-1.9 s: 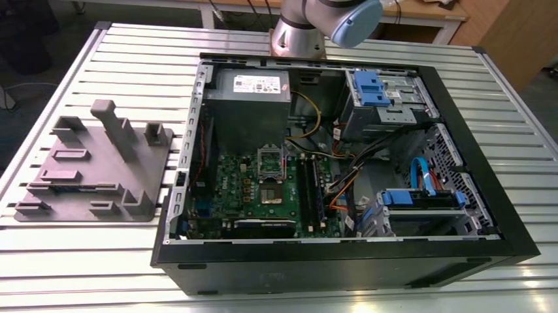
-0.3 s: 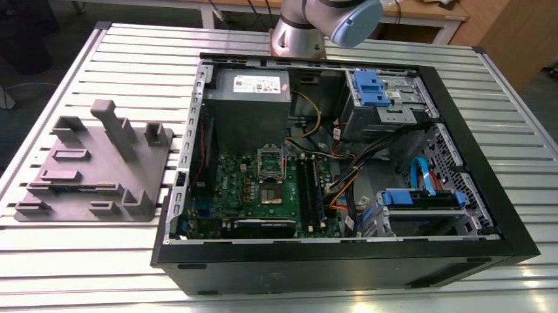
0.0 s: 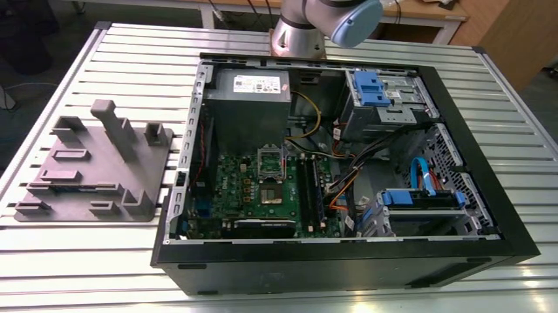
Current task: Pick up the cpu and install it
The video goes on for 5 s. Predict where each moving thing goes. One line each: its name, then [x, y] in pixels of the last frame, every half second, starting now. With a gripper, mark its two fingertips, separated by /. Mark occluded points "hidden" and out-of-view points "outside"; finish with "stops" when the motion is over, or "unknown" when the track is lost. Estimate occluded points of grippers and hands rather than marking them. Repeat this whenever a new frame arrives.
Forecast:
silver square CPU: hidden hidden hidden hidden hidden [3, 23] [15, 27] [28, 30] [37, 33] [43, 35] [46, 36]
gripper: outside outside outside [3, 37]/outside [16, 38]/outside [29, 39]/outside [41, 43]/[6, 41] [55, 46]/[20, 45] [67, 49]/[33, 48] stops

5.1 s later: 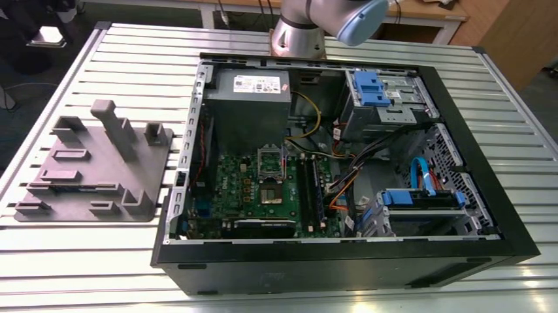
silver square CPU: [47, 37] [61, 39] [77, 42] [94, 46] [109, 49] [123, 53] [138, 56] [151, 59] [163, 63] [174, 67] [186, 70]
gripper: [73, 50]/[39, 49] [87, 52]/[53, 51] [101, 56]/[68, 55] [117, 59]/[84, 58] [131, 62]/[98, 60] [145, 65]/[113, 63] [159, 68]/[128, 66] [172, 71]/[141, 69] [181, 74]/[151, 72] [192, 78]/[162, 76] [204, 80]/[175, 79]

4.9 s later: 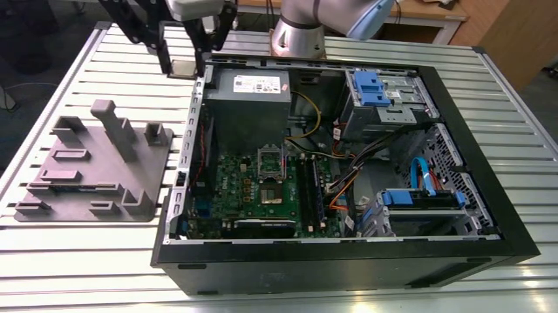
silver square CPU: [183, 70] [197, 72] [212, 74] [226, 75] [239, 77] [253, 78] [265, 80] [271, 81] [272, 84] [272, 90] [271, 98]
gripper: [202, 80]/[172, 78] [216, 82]/[187, 80] [230, 84]/[201, 82] [243, 85]/[215, 83] [256, 86]/[228, 84] [269, 87]/[241, 85] [283, 88]/[256, 86] [286, 89]/[258, 88] [286, 93]/[259, 92] [286, 98]/[259, 97] [286, 106]/[259, 105]

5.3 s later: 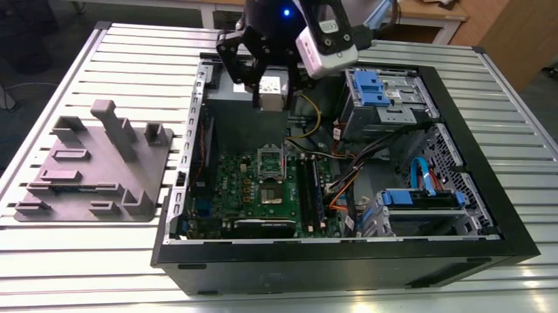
silver square CPU: [271, 103] [271, 111] [271, 120] [271, 121] [271, 123] [270, 128] [270, 131] [270, 134] [270, 136] stops
gripper: [286, 112]/[259, 111] [286, 121]/[259, 120] [286, 128]/[259, 127] [286, 129]/[259, 128] [286, 131]/[259, 130] [285, 135]/[259, 134] [285, 140]/[259, 139] [284, 144]/[259, 143] [283, 154]/[259, 153] [284, 146]/[259, 145] [284, 146]/[259, 145]

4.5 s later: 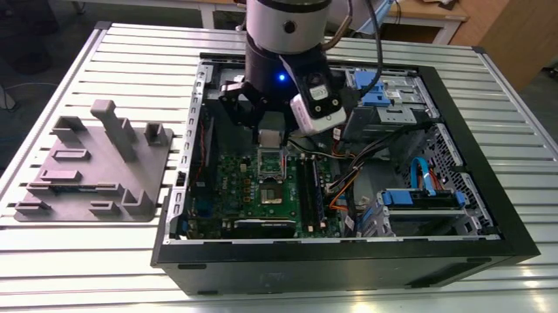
silver square CPU: [269, 139] [271, 141] [273, 142] [275, 143] [276, 146] [276, 147] [277, 147] [278, 147] [278, 148] [278, 150] [278, 153]
gripper: [284, 146]/[259, 145] [284, 146]/[259, 145] [286, 150]/[262, 149] [289, 152]/[265, 151] [290, 154]/[265, 153] [291, 155]/[266, 154] [293, 155]/[268, 154] [293, 155]/[269, 154] [293, 155]/[269, 154] [293, 157]/[269, 156] [292, 161]/[268, 160]

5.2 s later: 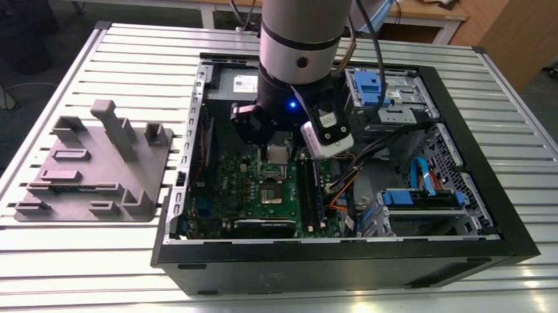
silver square CPU: [277, 155] [276, 159] [276, 162] [276, 165] [276, 166] [276, 166] [276, 167] [276, 167] [276, 168] stops
gripper: [292, 163]/[268, 162] [291, 168]/[268, 167] [291, 172]/[267, 171] [291, 173]/[267, 172] [290, 173]/[267, 173] [290, 174]/[267, 174] [290, 174]/[267, 174] [290, 175]/[267, 175] [290, 176]/[267, 175] [290, 179]/[267, 178] [289, 182]/[267, 181]

